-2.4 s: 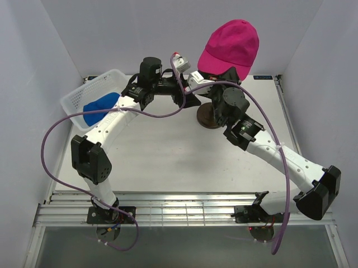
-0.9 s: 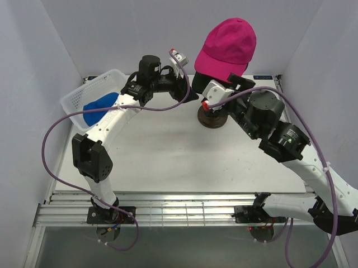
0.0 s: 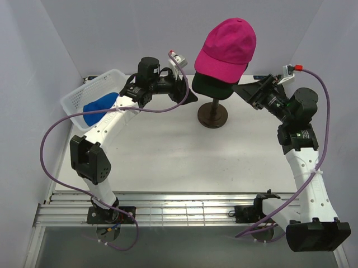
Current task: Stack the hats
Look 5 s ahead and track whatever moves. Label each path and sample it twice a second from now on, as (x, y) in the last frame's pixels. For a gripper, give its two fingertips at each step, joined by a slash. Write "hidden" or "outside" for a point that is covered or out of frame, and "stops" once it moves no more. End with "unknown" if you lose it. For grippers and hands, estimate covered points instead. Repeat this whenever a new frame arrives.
pink cap: (227, 50) (227, 50) (227, 50) (226, 50) (226, 49) (226, 49) (226, 53) (225, 58) stops
robot's right gripper: (233, 86)/(238, 90) (243, 94)/(256, 87) (244, 95)/(256, 84) (225, 88)/(233, 77) (227, 83)/(232, 75) (227, 76)/(227, 76) (226, 84)/(226, 84) (223, 91)/(223, 91) (218, 107)/(223, 93) (221, 60)/(242, 41) (232, 17)/(242, 18)

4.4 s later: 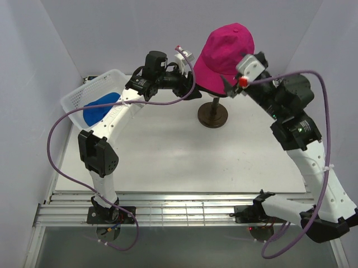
robot's left gripper: (194, 89)/(202, 95) (194, 90)/(201, 96) (194, 90)/(201, 96) (194, 89)/(201, 96) (194, 89)/(201, 96) (194, 89)/(201, 95) (195, 82)/(202, 89) (190, 82)/(197, 90) (176, 82)/(184, 88) (172, 91)/(181, 97) (126, 83)/(138, 86)
robot's right gripper: (220, 74)/(239, 54) (229, 16)/(242, 15) (233, 29)/(238, 31) (238, 24)/(247, 27) (250, 30)/(266, 29) (214, 64)/(234, 55) (220, 68)/(241, 58) (226, 78)/(249, 64) (247, 100)/(264, 97) (239, 109)/(248, 112) (219, 108)/(228, 108)

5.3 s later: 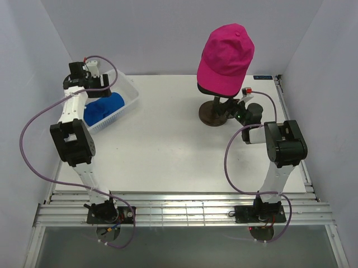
blue cap: (103, 109) (103, 108) (103, 103) (101, 91) (109, 85) (133, 110) (157, 134) (160, 141) (158, 143) (174, 136) (166, 110)
robot's left gripper: (97, 95)/(111, 94) (96, 105)/(107, 105) (103, 103)/(103, 103) (98, 88)/(98, 88) (99, 66)/(99, 66) (134, 90)/(134, 90) (160, 129)/(160, 129) (164, 137)/(164, 137) (164, 131)/(164, 134) (132, 87)/(147, 99) (150, 126)/(153, 132)
robot's right gripper: (214, 105)/(222, 104) (209, 103)/(215, 103) (205, 105)/(210, 105) (210, 102)/(219, 102) (215, 118)/(228, 117) (219, 141)/(230, 130) (198, 121)/(206, 97) (173, 139)/(170, 120) (175, 138)/(175, 138) (185, 126)/(185, 126) (182, 100)/(182, 100)

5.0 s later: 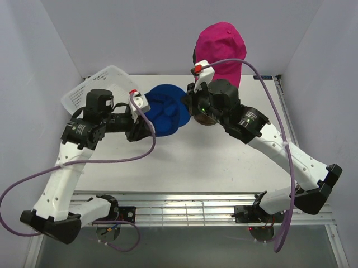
blue cap: (166, 110) (161, 108) (161, 100) (171, 29) (186, 9) (204, 23) (221, 36) (221, 42) (220, 48) (220, 51) (220, 54)
robot's left gripper: (152, 126)/(154, 132) (163, 104)/(169, 107) (154, 101)/(164, 105) (130, 98)/(143, 109) (138, 100)/(150, 109) (141, 99)/(153, 109) (142, 99)/(153, 109) (150, 101)/(160, 110) (161, 96)/(170, 104) stops
robot's right gripper: (181, 99)/(181, 99) (174, 101)/(174, 101) (176, 87)/(176, 87) (174, 25)/(174, 25) outside (224, 25)/(224, 25) (225, 51)/(225, 51) (222, 64)/(222, 64) (223, 70)/(223, 70) (221, 77)/(223, 74) (217, 91)/(226, 74)

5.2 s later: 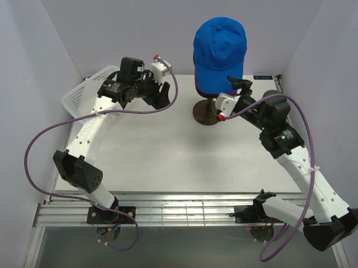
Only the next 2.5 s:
robot's left gripper: (161, 96)/(170, 104) (162, 97)/(171, 105) (162, 101)/(170, 109) (162, 102)/(170, 109) (160, 101)/(169, 109) (149, 113)/(158, 121)
robot's right gripper: (216, 97)/(226, 77) (213, 51)/(232, 35) (231, 31)/(242, 33) (237, 43)/(246, 47) (260, 32)/(281, 40) (275, 106)/(294, 115)

